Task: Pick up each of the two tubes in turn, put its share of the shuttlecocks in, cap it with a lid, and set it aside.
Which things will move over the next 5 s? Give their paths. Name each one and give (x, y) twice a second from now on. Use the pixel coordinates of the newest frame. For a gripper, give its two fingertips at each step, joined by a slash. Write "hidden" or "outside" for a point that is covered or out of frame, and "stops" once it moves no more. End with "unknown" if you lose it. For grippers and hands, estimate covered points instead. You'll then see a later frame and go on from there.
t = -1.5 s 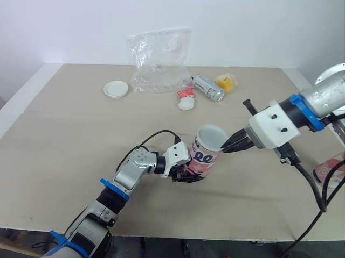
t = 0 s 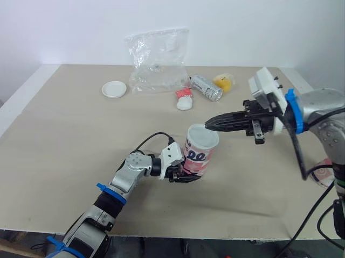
pink patterned tube: (199, 151) (199, 152) (198, 153) (197, 153) (195, 154) (195, 154) (194, 151) (191, 150) (192, 154) stops
white round lid: (203, 136) (203, 138) (202, 139) (201, 140) (200, 141) (199, 140) (198, 137) (194, 136) (195, 140) (190, 140) (194, 140)
left gripper: (202, 177)/(197, 158) (201, 177)/(197, 158) (200, 177)/(196, 159) (199, 177)/(195, 159) (197, 177)/(194, 159) (197, 177)/(193, 158) (197, 176)/(193, 157) (196, 176)/(190, 155) (195, 181)/(189, 156) (182, 180)/(178, 155) (176, 176)/(169, 153)
right gripper: (205, 127)/(205, 124) (199, 135)/(198, 132) (195, 141)/(194, 138) (194, 142)/(193, 139) (193, 142)/(192, 140) (206, 124)/(206, 122) (226, 116)/(227, 113) (219, 154)/(221, 146) (210, 187)/(215, 164) (198, 182)/(202, 159) (190, 181)/(195, 158)

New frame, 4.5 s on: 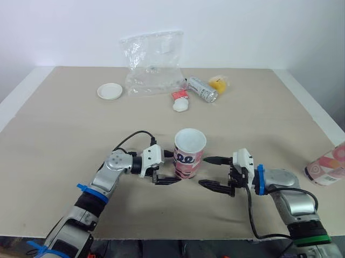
pink patterned tube: (189, 154) (191, 154) (189, 154) (188, 155) (186, 155) (197, 152) (260, 139) (288, 138) (292, 143) (290, 144) (288, 144)
white round lid: (190, 140) (194, 140) (191, 142) (190, 143) (187, 143) (200, 141) (272, 125) (303, 122) (308, 128) (306, 128) (305, 128)
left gripper: (182, 180)/(178, 155) (176, 176)/(169, 153) (174, 178)/(168, 154) (173, 179)/(167, 155) (171, 181)/(166, 156) (172, 181)/(168, 156) (179, 181)/(175, 155) (183, 181)/(178, 154) (184, 179)/(180, 153) stops
right gripper: (198, 182)/(202, 159) (190, 181)/(195, 158) (182, 181)/(190, 158) (175, 180)/(184, 157) (170, 179)/(178, 158) (179, 173)/(189, 157) (233, 151)/(250, 142) (256, 144)/(277, 138) (260, 148)/(280, 141) (256, 171)/(277, 163) (253, 190)/(274, 180)

